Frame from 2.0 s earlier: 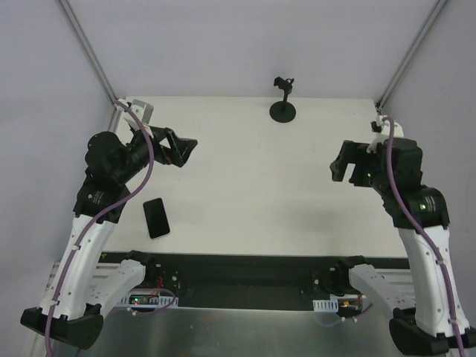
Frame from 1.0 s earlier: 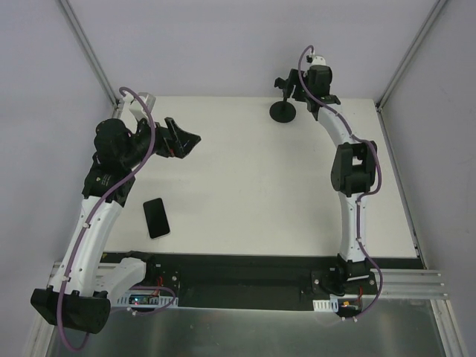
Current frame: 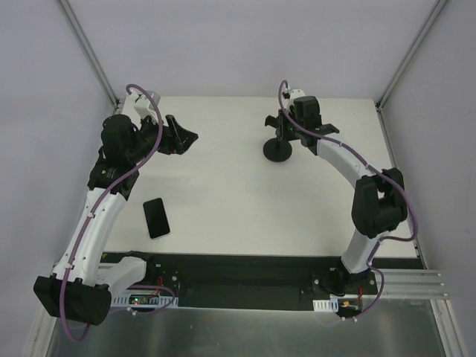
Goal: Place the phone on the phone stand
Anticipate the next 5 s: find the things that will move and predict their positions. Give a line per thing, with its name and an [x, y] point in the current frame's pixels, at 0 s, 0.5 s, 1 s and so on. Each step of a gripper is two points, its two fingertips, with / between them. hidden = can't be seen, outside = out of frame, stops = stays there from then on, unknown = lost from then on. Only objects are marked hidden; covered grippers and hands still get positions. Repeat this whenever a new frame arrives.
black smartphone: [156, 218] [156, 218] [156, 218] [156, 218] [156, 218] [157, 218] [160, 217] [160, 217] [186, 209] [202, 196] [208, 192]
black phone stand with round base: [277, 141] [277, 170] [279, 179] stops
robot's left gripper: [182, 130]/[197, 133] [184, 132]/[198, 134] [176, 137]/[199, 137] [144, 195]/[169, 184] [144, 212]/[170, 203] [145, 221]/[169, 210] [155, 219]/[169, 212] [156, 219]/[172, 211] [183, 212]/[196, 201] [200, 199]/[208, 186] [205, 195]/[212, 180]
robot's right gripper: [278, 131]/[283, 131] [279, 168]/[284, 167] [277, 181]/[301, 174] [284, 193]/[305, 183] [284, 201]/[305, 190] [286, 202]/[307, 190] [287, 202]/[307, 190] [285, 202]/[307, 192] [257, 218]/[279, 203] [209, 210]/[232, 196] [205, 204]/[211, 201]

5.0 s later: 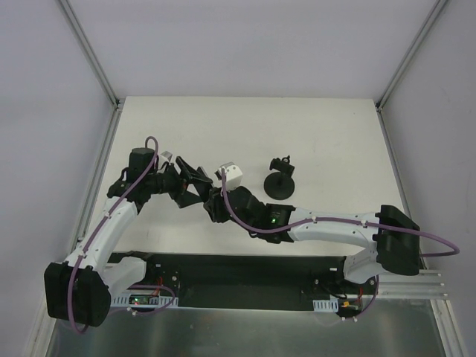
black smartphone: [207, 192] [229, 192] [268, 220] [271, 240] [269, 240] [269, 200] [271, 190] [271, 195] [271, 209] [273, 221] [276, 219]
robot's left gripper: [205, 195]/[211, 180] [205, 196]/[215, 180] [242, 198]/[251, 213] [263, 232]/[263, 241] [262, 243]/[262, 244] [263, 203]/[263, 204] [267, 197]/[267, 197] [266, 195]/[266, 195] [261, 195]/[264, 199] [275, 208]/[275, 209] [276, 201]/[276, 202]
robot's right gripper: [204, 205]/[211, 201] [228, 201]/[229, 200] [278, 227]/[279, 226] [284, 244]/[285, 243] [283, 245]/[283, 244] [270, 227]/[281, 211] [271, 189]/[278, 188] [274, 181]/[275, 181] [270, 199]/[270, 198] [272, 218]/[272, 217] [272, 226]/[272, 217]

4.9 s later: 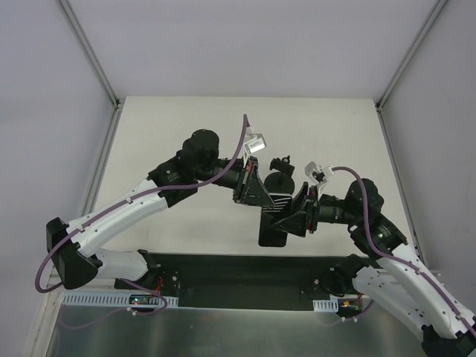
black smartphone: [275, 220] [277, 213] [278, 212] [273, 208] [246, 192] [228, 198] [218, 202] [225, 203] [244, 201] [274, 189] [280, 189]
black phone stand with round base: [279, 179] [279, 179] [279, 179] [279, 179] [279, 179] [279, 179] [279, 179] [277, 180] [273, 181] [260, 200] [258, 204]
robot's left gripper: [276, 204]/[276, 204] [277, 194]/[278, 196] [281, 198]/[282, 200] [286, 201]/[286, 203] [254, 181]/[255, 182] [229, 188]/[230, 188] [221, 192]/[222, 192] [225, 192]/[226, 193] [243, 192]/[244, 193] [280, 184]/[279, 185] [287, 183]/[287, 184]
robot's right gripper: [272, 225]/[272, 216] [272, 226]/[272, 225] [272, 225]/[272, 224] [271, 223]/[271, 223] [281, 208]/[299, 200] [293, 178]/[312, 180] [287, 171]/[300, 173] [287, 169]/[295, 170] [290, 170]/[291, 170] [276, 184]/[276, 184] [274, 186]/[275, 185]

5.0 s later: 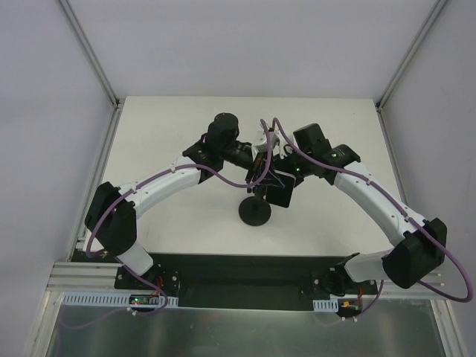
black smartphone: [280, 189] [276, 191] [269, 189] [266, 185] [259, 175] [250, 176] [243, 182] stops
black phone stand with round base: [258, 204] [258, 204] [260, 196] [265, 195] [257, 186] [245, 187] [241, 192] stops
robot's left gripper: [286, 182]/[286, 183] [282, 183]/[281, 185] [277, 183]/[277, 184] [265, 177]/[266, 178] [268, 175]/[269, 176] [252, 166]/[253, 167] [244, 173]/[245, 174] [237, 173]/[253, 185] [201, 170]/[221, 181] [197, 177]/[217, 188] [196, 178]/[216, 189]
robot's right gripper: [274, 186]/[275, 185] [275, 186]/[275, 185] [275, 182]/[276, 181] [281, 184]/[282, 183] [275, 191]/[288, 191] [279, 206]/[303, 193] [260, 206]/[279, 190] [259, 202]/[277, 185] [241, 199]/[260, 177] [233, 187]/[254, 168] [230, 180]/[251, 165]

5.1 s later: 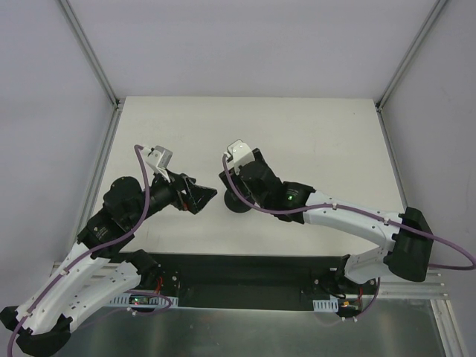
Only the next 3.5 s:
black smartphone: [244, 183] [245, 183] [261, 183] [317, 169] [356, 186] [378, 195] [376, 197] [375, 198]
black phone stand with round base: [241, 193] [241, 193] [257, 196] [308, 184] [346, 199] [367, 208] stops
robot's left gripper: [196, 178]/[216, 189] [196, 181]/[216, 192] [198, 182]/[217, 193] [202, 185]/[219, 197] [207, 186]/[223, 200] [209, 188]/[224, 201] [212, 189]/[226, 202] [209, 176]/[224, 192]
robot's right gripper: [231, 179]/[250, 165] [235, 176]/[254, 166] [250, 171]/[271, 164] [351, 148]/[375, 155] [377, 170]/[399, 182] [378, 173]/[400, 185] [384, 158]/[415, 174] [341, 137]/[378, 137]

